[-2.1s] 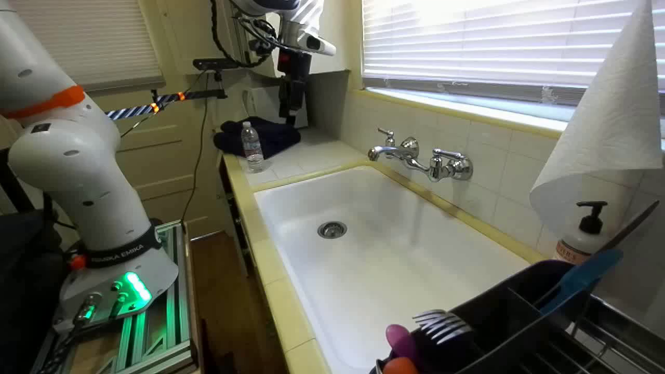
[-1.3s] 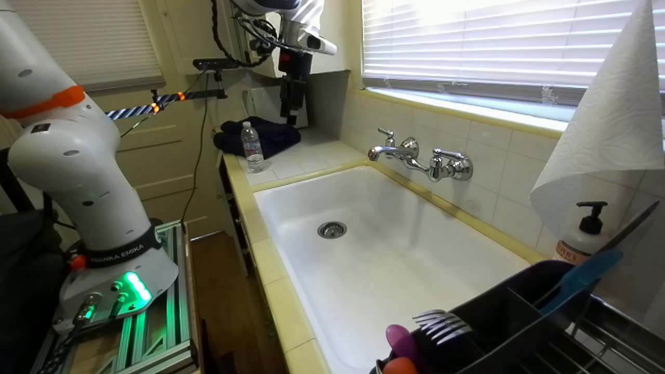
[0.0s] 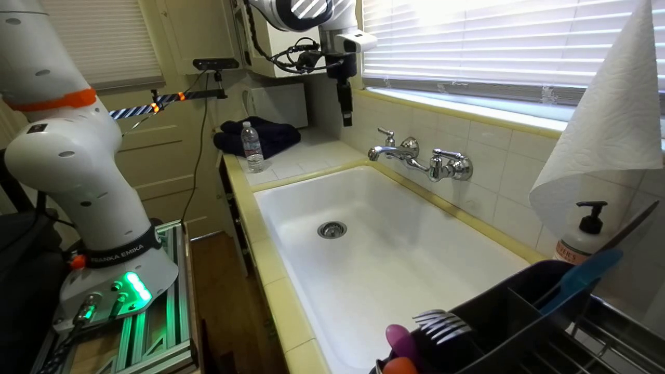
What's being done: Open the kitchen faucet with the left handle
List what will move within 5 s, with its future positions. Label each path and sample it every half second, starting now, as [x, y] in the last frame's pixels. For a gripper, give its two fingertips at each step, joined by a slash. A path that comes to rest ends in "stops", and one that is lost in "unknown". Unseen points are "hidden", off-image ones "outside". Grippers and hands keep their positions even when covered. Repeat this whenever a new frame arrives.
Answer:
gripper: [348, 126]/[346, 115] [357, 129]/[356, 116] [371, 130]/[371, 116] [374, 132]/[374, 118] [374, 132]/[374, 117] [374, 132]/[374, 117] [373, 131]/[373, 117] [375, 134]/[377, 119] [377, 138]/[380, 123] [381, 138]/[384, 123] [384, 139]/[386, 128]

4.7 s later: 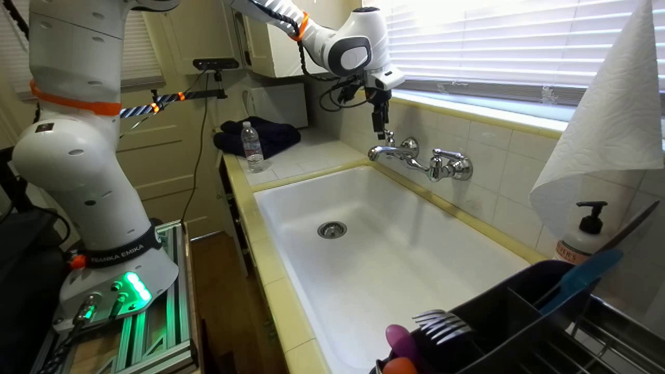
gripper: [382, 139]/[385, 124] [384, 138]/[386, 130] [384, 139]/[386, 132] [383, 140]/[384, 135] [383, 140]/[384, 136] [383, 140]/[383, 137] [382, 141]/[383, 137] [376, 142]/[378, 133] [376, 140]/[377, 127] [374, 132]/[374, 119] [368, 124]/[368, 112]

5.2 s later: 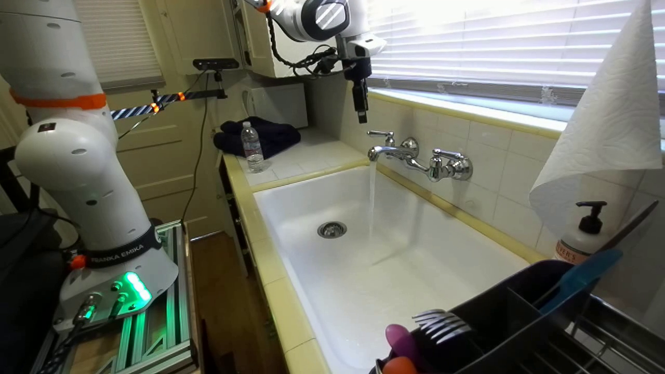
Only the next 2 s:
gripper: [364, 122]/[365, 111] [351, 120]/[350, 109] [343, 119]/[338, 111] [350, 119]/[340, 114] [353, 119]/[342, 115]

